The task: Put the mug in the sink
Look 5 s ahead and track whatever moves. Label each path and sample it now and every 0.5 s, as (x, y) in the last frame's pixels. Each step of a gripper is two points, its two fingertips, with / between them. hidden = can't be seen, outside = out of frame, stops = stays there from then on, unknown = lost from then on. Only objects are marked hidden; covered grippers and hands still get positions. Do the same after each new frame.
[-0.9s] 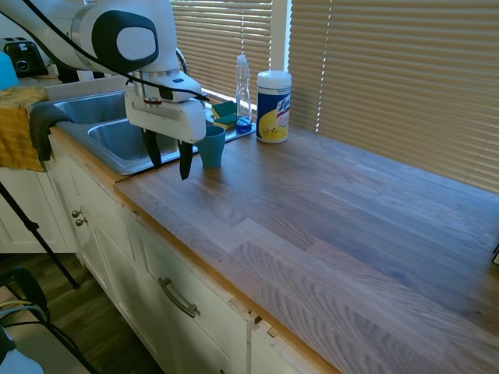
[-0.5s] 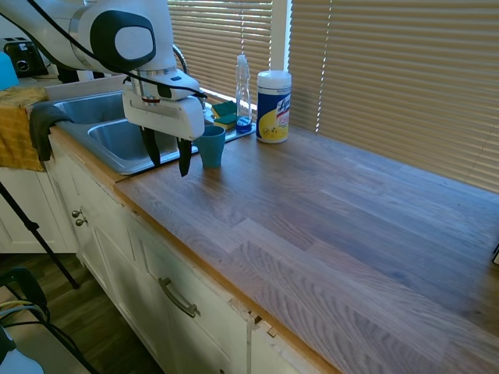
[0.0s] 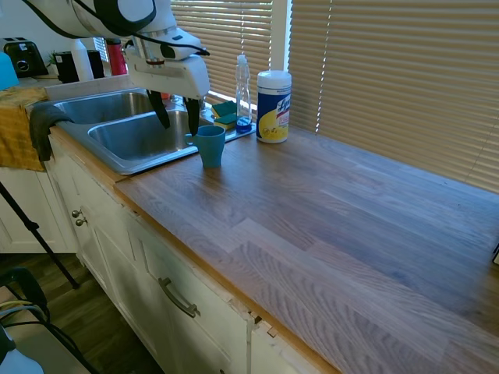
teal mug: (209, 146) (209, 146) (209, 146) (209, 145) (209, 144) (208, 143) (202, 131) (189, 119) (172, 108) (167, 131) hidden
gripper: (196, 134)/(170, 128) (205, 121)/(182, 116) (212, 136)/(190, 130) (212, 146)/(192, 140) (212, 147)/(197, 142) (208, 147)/(201, 144) (201, 141)/(201, 141) (177, 116)/(176, 116) (168, 112)/(167, 112) (163, 140)/(163, 140) (175, 165)/(175, 165)

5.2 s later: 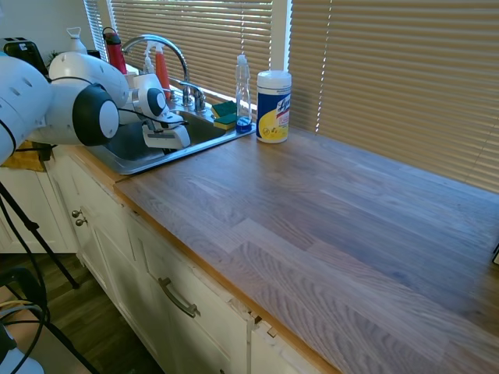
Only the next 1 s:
gripper: (177, 170)/(177, 170) (178, 168)/(177, 168) (180, 155)/(172, 154)

